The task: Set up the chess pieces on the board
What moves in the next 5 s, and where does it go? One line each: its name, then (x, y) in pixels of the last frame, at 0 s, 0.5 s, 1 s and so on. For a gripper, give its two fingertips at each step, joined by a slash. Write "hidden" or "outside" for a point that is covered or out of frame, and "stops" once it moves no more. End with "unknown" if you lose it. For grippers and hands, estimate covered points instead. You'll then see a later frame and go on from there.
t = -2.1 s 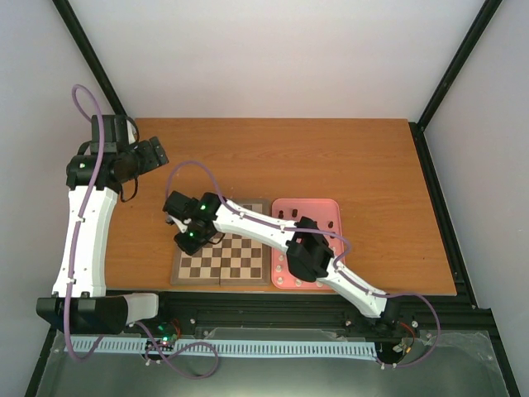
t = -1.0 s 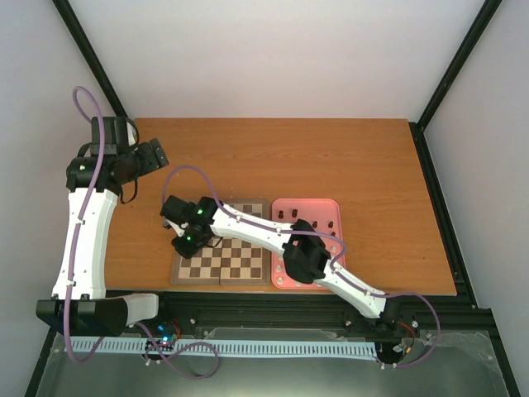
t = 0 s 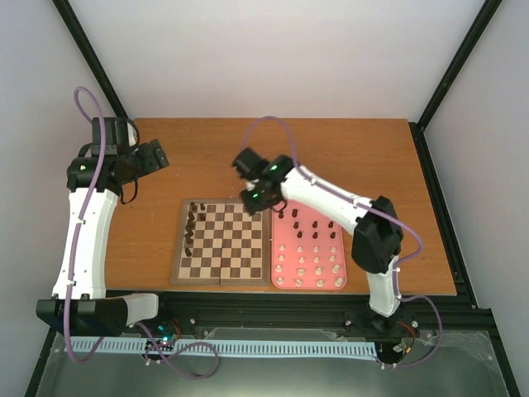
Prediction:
robot's right gripper: (248, 209)/(262, 203) (289, 206)/(299, 203) (291, 215)/(299, 213) (295, 213)/(298, 212) (235, 200)/(238, 199) (200, 258)/(203, 256) (190, 262)/(193, 259) (186, 262)/(189, 260) (187, 264)/(190, 262) (185, 267)/(192, 259) (181, 262)/(192, 250)

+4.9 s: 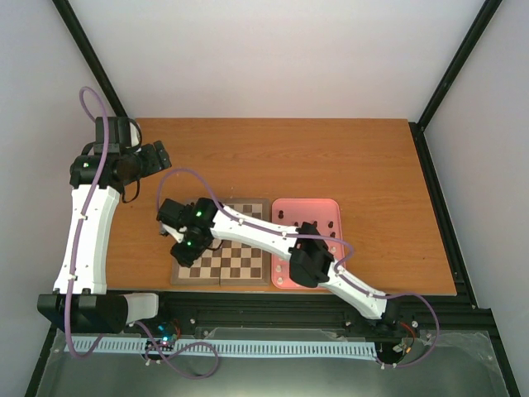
robot's right gripper: (181, 265)/(193, 253) (198, 259)/(199, 258) (195, 257)/(196, 257) (196, 264)/(197, 264) (195, 266)/(195, 265) (191, 265)/(191, 265) (194, 265)/(194, 264) (195, 259)/(195, 259) (191, 258)/(192, 257) stops

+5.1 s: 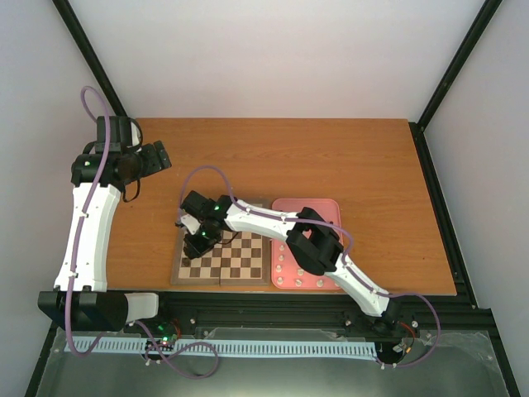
robot's right gripper: (190, 257)/(191, 257) (195, 257)/(196, 256) (222, 230)/(231, 226) (268, 208)/(288, 201) (279, 217)/(291, 212) (277, 216)/(287, 212) (280, 212)/(282, 211) (242, 214)/(244, 212) (189, 265)/(191, 263) (182, 272)/(183, 270) (182, 275)/(183, 273)

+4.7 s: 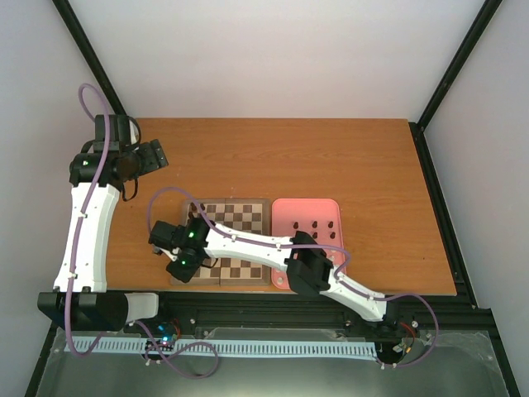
robot's right gripper: (182, 274)/(184, 272) (181, 274)/(183, 272) (180, 274)/(183, 271) (182, 278)/(188, 270) (199, 259)/(207, 250) (288, 215)/(297, 211) (291, 226)/(298, 224) (295, 227)/(297, 226) (241, 197)/(243, 196) (210, 229)/(211, 228) (204, 229)/(206, 228)

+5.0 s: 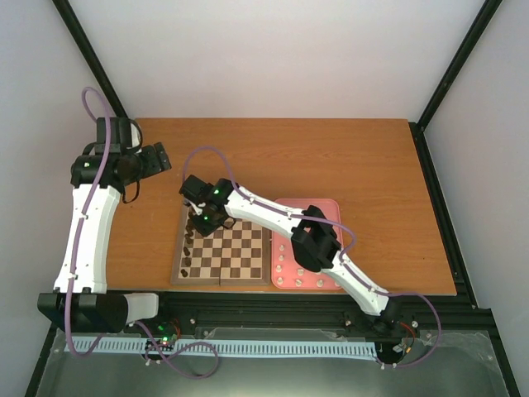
robot's right gripper: (204, 229)/(206, 228) (202, 228)/(204, 227) (202, 227)/(204, 226) (200, 228)/(204, 225) (201, 228)/(204, 225) (199, 226)/(202, 224) (198, 226)/(202, 223) (200, 228)/(208, 222) (232, 216)/(243, 209) (290, 232)/(299, 229) (296, 239)/(304, 236)

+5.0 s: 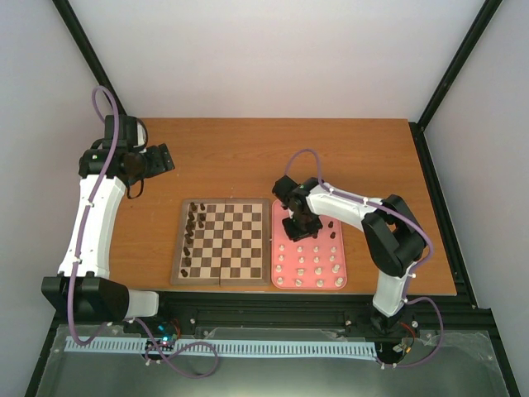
robot's right gripper: (296, 239)/(304, 236) (298, 236)/(304, 234) (300, 234)/(300, 234) (295, 229)/(302, 227) (293, 231)/(301, 228) (294, 231)/(301, 229) (296, 232)/(299, 231) (273, 212)/(276, 211) (210, 240)/(212, 238) (204, 239)/(206, 238) (201, 235)/(203, 234)

